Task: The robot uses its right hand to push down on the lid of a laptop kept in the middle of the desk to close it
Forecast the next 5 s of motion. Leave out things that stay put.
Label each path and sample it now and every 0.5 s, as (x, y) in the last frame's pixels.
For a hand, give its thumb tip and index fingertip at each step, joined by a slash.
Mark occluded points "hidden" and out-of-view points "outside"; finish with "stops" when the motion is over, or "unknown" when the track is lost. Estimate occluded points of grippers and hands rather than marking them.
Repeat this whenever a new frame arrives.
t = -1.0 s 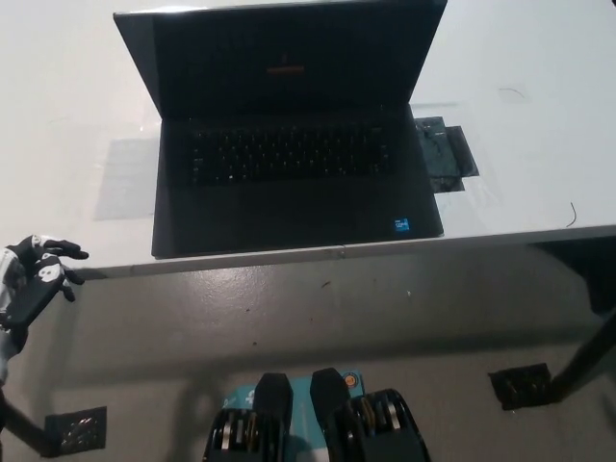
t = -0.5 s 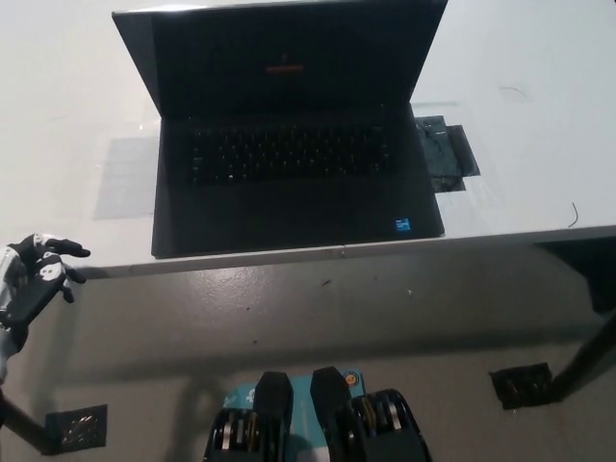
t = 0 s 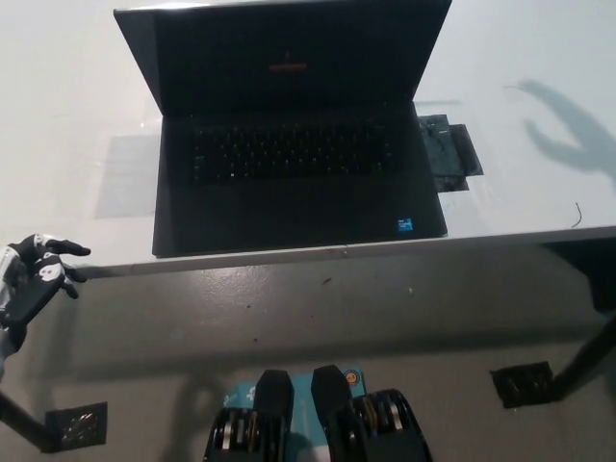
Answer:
grey laptop: (290, 127) (290, 127) (290, 127) (290, 127) (290, 127) (292, 136) (292, 163) (294, 178) stops
left robot hand: (48, 253)/(90, 252) (49, 252)/(91, 250) (49, 251)/(91, 251) (47, 250)/(90, 250) (46, 249)/(89, 249) (45, 242)/(88, 243) (44, 235)/(88, 236) (42, 231)/(86, 234) (43, 218)/(87, 219) (44, 221)/(88, 223) (43, 221)/(87, 226)
right robot hand: outside (417, 12)/(420, 0) outside (345, 5)/(351, 0) (349, 3)/(357, 0) (366, 23)/(375, 0) (389, 85)/(395, 33) (404, 194)/(408, 150) (406, 195)/(412, 152) (449, 191)/(452, 131) (604, 221)/(603, 167)

